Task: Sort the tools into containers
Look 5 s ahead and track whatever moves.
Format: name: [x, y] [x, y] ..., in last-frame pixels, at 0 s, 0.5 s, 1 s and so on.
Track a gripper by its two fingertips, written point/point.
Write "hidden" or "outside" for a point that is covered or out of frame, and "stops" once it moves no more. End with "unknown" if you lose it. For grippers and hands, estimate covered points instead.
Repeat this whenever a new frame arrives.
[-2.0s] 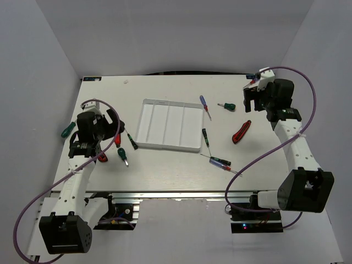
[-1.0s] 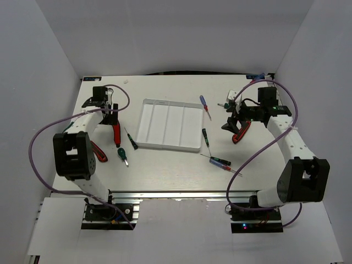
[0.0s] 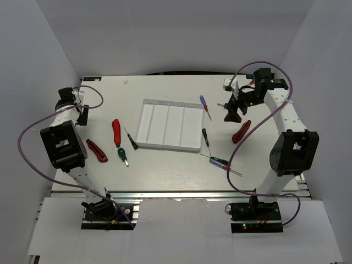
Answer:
long green-handled screwdriver: hidden hidden hidden hidden [83, 127] [88, 126] [105, 125] [126, 115] [140, 117] [146, 119] [145, 122]
robot's left gripper: [63, 122]/[80, 124] [67, 125]/[83, 127] [67, 125]/[82, 126] [72, 125]/[86, 125] [82, 128]/[90, 127] [87, 126]/[90, 125] [106, 126]/[109, 124] [128, 116]/[131, 115] [149, 124]/[153, 123] [146, 119]/[149, 118] [144, 123]/[148, 122]
robot's right gripper: [224, 120]/[227, 106] [226, 119]/[229, 105] [226, 119]/[230, 105] [225, 121]/[229, 107] [225, 124]/[228, 109] [226, 128]/[231, 113] [224, 129]/[229, 114] [223, 129]/[228, 114] [223, 131]/[228, 116] stops

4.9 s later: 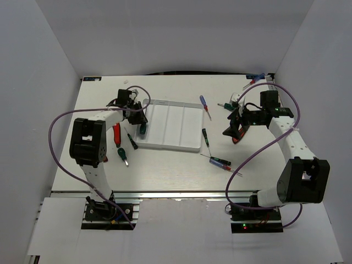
stubby green screwdriver: [123, 156] [123, 156] [123, 156] [123, 156] [123, 156] hidden [123, 156] hidden [126, 127] hidden hidden
robot's left gripper: [144, 122]/[147, 121] [144, 124]/[151, 123] [143, 123]/[152, 122] [139, 110]/[153, 108] [118, 122]/[135, 116] [101, 117]/[119, 108] [94, 121]/[111, 111] [95, 123]/[112, 113] [97, 122]/[114, 112] [103, 125]/[119, 116] [107, 128]/[123, 118]
robot's right gripper: [223, 133]/[228, 118] [223, 133]/[228, 118] [222, 134]/[228, 120] [221, 135]/[226, 120] [178, 156]/[179, 141] [126, 168]/[134, 155] [116, 158]/[127, 149] [119, 159]/[122, 155] [121, 145]/[124, 142] [140, 126]/[144, 124] [145, 117]/[149, 115]

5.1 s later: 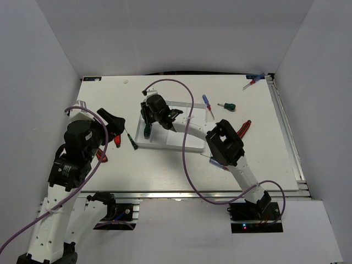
stubby green screwdriver with orange cap: [228, 107] [228, 107] hidden [228, 107] [228, 107] [229, 109] [209, 107] [166, 113] [146, 124] [143, 127] [142, 127]
robot's left gripper: [108, 128]/[123, 119] [112, 131]/[127, 122] [126, 137]/[141, 130] [133, 134]/[147, 127] [132, 135]/[146, 128] [131, 136]/[145, 129] [128, 135]/[142, 127] [123, 134]/[137, 126] [118, 139]/[132, 130] stops
robot's right gripper: [144, 116]/[149, 115] [141, 117]/[153, 111] [189, 105]/[197, 93] [226, 112]/[230, 100] [227, 115]/[230, 105] [231, 113]/[234, 108] [217, 105]/[221, 101] [164, 122]/[169, 121] [143, 126]/[149, 125] [141, 124]/[150, 122] [138, 126]/[147, 121]

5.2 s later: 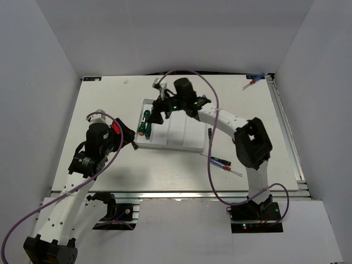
red utility knife: [117, 133] [117, 133] [117, 133] [117, 133] [116, 132] [130, 127] [151, 123] [162, 124] [164, 127] stops
robot's left gripper: [119, 140]/[134, 132] [122, 139]/[138, 134] [106, 135]/[121, 131] [110, 134]/[120, 131] [112, 133]/[118, 132] [127, 122]/[133, 121] [157, 120]/[163, 119] [160, 122]/[167, 122] [154, 118]/[168, 118] [132, 126]/[149, 124] [119, 135]/[136, 129]
robot's right gripper: [147, 121]/[152, 112] [203, 117]/[208, 100] [220, 128]/[226, 112] [226, 125]/[235, 111] [228, 124]/[238, 112] [229, 124]/[238, 112] [229, 125]/[238, 113] [229, 126]/[240, 116] [234, 121]/[248, 117] [239, 127]/[255, 130] [244, 129]/[251, 131]

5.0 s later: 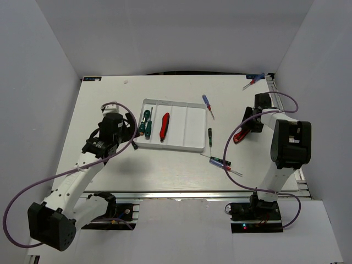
red and black utility knife: [243, 132] [241, 130] [184, 112] [161, 123] [157, 127] stops
red and black utility knife: hidden hidden [97, 151] hidden hidden hidden [97, 151] [97, 151] [103, 147] [129, 133] [158, 120]
robot's left gripper: [119, 134]/[137, 128] [115, 138]/[133, 131] [113, 139]/[130, 133] [110, 146]/[127, 139] [110, 150]/[127, 142] [105, 151]/[121, 141] [95, 155]/[109, 144] [91, 154]/[102, 147] [96, 149]/[101, 145] [130, 129]/[135, 126] [159, 117]/[165, 116]
robot's right gripper: [243, 128]/[252, 131] [239, 123]/[245, 125] [184, 106]/[189, 105] [157, 119]/[162, 117] [152, 116]/[161, 115] [154, 114]/[162, 106] [195, 122]/[199, 108] [212, 121]/[217, 108] [218, 121]/[225, 108] [224, 120]/[231, 107] [225, 126]/[233, 112]

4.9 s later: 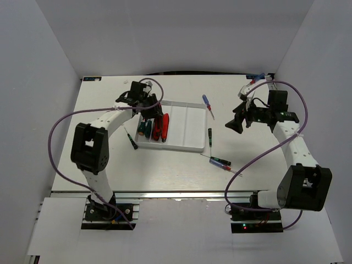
red and black utility knife: [157, 119] [160, 123] stops
black and green precision screwdriver: [210, 141] [210, 141] [210, 141] [210, 141] [210, 141] [210, 141] [210, 141] [213, 140] [222, 136] [217, 128] [192, 123]
robot's left gripper: [157, 116]/[162, 115] [159, 121]/[165, 120] [157, 117]/[168, 116] [140, 114]/[156, 111] [122, 134]/[137, 127] [122, 135]/[136, 128] [121, 136]/[135, 129] [120, 138]/[135, 130] [121, 140]/[135, 132] [121, 142]/[135, 135] [121, 147]/[135, 139]
robot's right gripper: [225, 124]/[233, 111] [226, 127]/[234, 114] [227, 135]/[234, 120] [231, 117]/[241, 103] [223, 148]/[225, 136] [214, 143]/[221, 136] [210, 139]/[220, 137] [211, 138]/[219, 137] [218, 135]/[220, 135] [217, 118]/[219, 118] [180, 115]/[182, 115]

